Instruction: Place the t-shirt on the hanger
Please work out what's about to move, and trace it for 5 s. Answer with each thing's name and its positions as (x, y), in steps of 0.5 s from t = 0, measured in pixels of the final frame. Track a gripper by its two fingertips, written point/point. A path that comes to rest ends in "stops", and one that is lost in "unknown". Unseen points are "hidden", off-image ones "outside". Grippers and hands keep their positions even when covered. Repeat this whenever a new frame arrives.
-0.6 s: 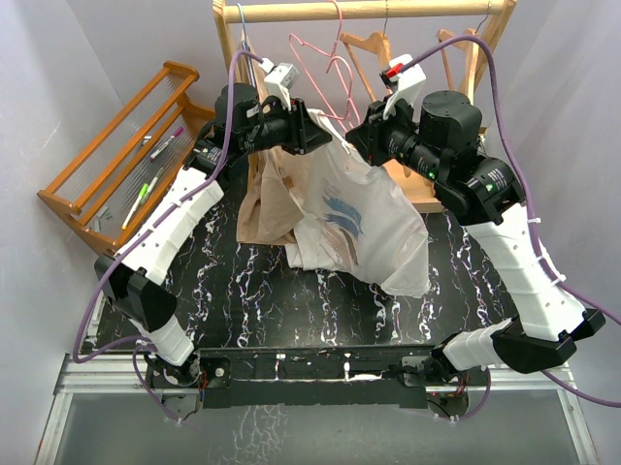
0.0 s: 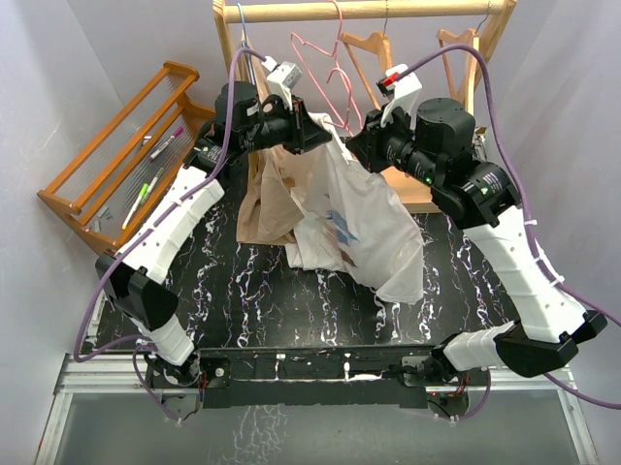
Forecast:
white printed t-shirt: (353, 219) (351, 219) (349, 219) (352, 218) (349, 207) (347, 188) (336, 174) (332, 169) stops
pink wire hanger: (347, 141) (348, 143) (349, 145) (354, 142) (348, 121) (341, 84) (335, 68) (329, 63) (322, 61) (317, 61) (317, 63)
tan t-shirt: (270, 167) (270, 167) (270, 167) (262, 154) (267, 151) stops
robot's left gripper: (331, 135)/(333, 136) (331, 124)/(333, 125) (296, 116)/(319, 124) (269, 104)/(289, 117) (274, 101)/(292, 116) (263, 93)/(285, 106) (257, 95)/(280, 105) (254, 100)/(278, 109) (251, 102)/(275, 110) (245, 102)/(272, 111) (220, 120)/(250, 123)
robot's right gripper: (347, 142)/(350, 141) (348, 150)/(351, 149) (352, 148)/(355, 147) (363, 151)/(365, 150) (353, 128)/(356, 126) (342, 85)/(345, 85) (335, 74)/(338, 73) (319, 66)/(322, 65) (318, 72)/(321, 71) (299, 92)/(335, 81) (322, 98)/(366, 95)

